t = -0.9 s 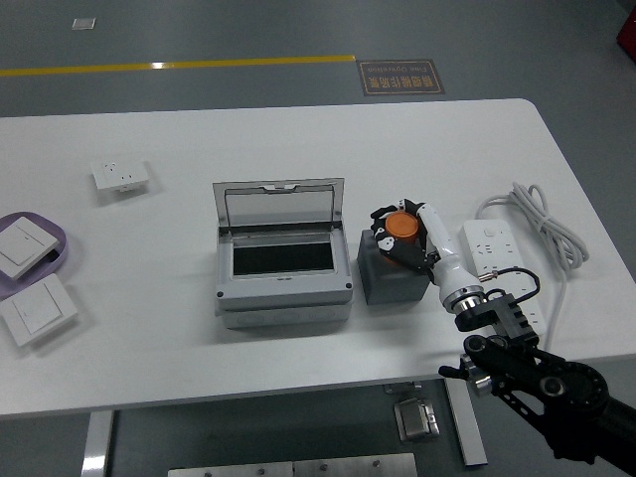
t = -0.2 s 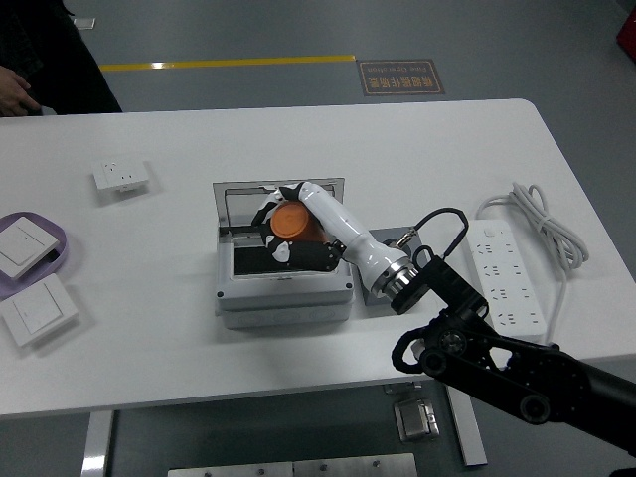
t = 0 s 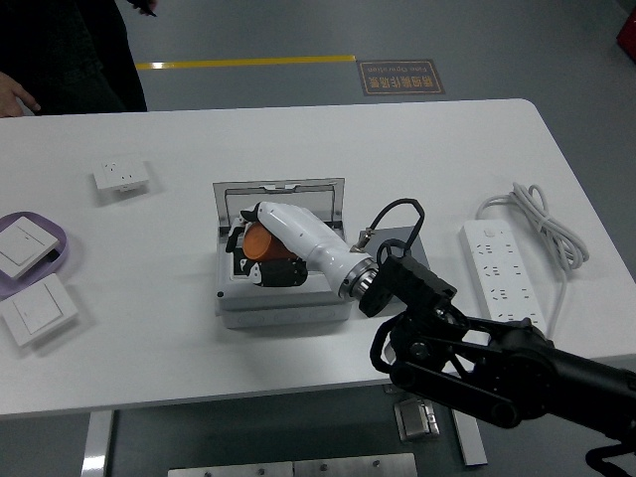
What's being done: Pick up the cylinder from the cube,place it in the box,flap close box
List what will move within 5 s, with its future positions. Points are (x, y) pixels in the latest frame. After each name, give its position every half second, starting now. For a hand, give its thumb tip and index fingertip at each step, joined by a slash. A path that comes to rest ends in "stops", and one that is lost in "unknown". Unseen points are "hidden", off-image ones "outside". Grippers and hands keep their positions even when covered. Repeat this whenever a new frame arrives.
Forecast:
orange cylinder: (267, 244) (290, 235) (292, 243) (286, 251) hidden hidden hidden hidden hidden hidden hidden
transparent hinged box lid: (280, 206) (280, 206) (280, 206) (280, 206) (280, 206) (280, 206) (280, 205) (278, 218) (283, 252) stops
white and black robot hand: (243, 264)/(240, 219) (274, 248)/(262, 207) (275, 257)/(263, 214) (263, 268)/(264, 219) (238, 255)/(250, 200) (238, 185)/(264, 127) (259, 188)/(276, 149) (249, 223)/(261, 182) (269, 247)/(280, 213) (354, 171)/(366, 141) (453, 103)/(466, 79)
human hand on the left: (39, 108)/(22, 118) (96, 89)/(91, 110) (225, 156)/(216, 177) (241, 178)/(217, 222) (248, 182)/(218, 231) (246, 179)/(218, 231) (246, 179)/(218, 232) (247, 191)/(217, 233) (237, 185)/(213, 225) outside outside
human hand on the right: (145, 6)/(152, 11) (322, 69)/(329, 70) (311, 166)/(346, 196) (315, 177)/(347, 219) (318, 178)/(349, 216) (324, 173)/(347, 226) (326, 174)/(347, 230) (329, 177)/(359, 210) (327, 181)/(368, 212) (223, 99)/(232, 114) outside

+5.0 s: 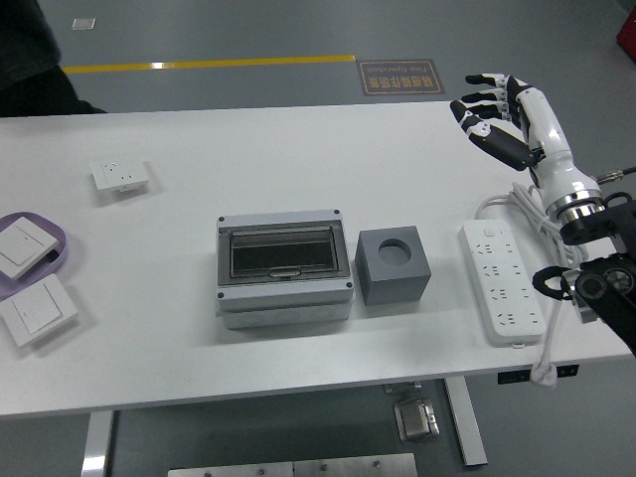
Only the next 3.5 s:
white and black robot hand: (453, 103)/(466, 79) (496, 90)/(510, 70) (513, 93)/(524, 77) (539, 75)/(545, 63) (536, 84)/(540, 77) (548, 89)/(549, 84) (550, 93)/(549, 88) (544, 86)/(542, 81)

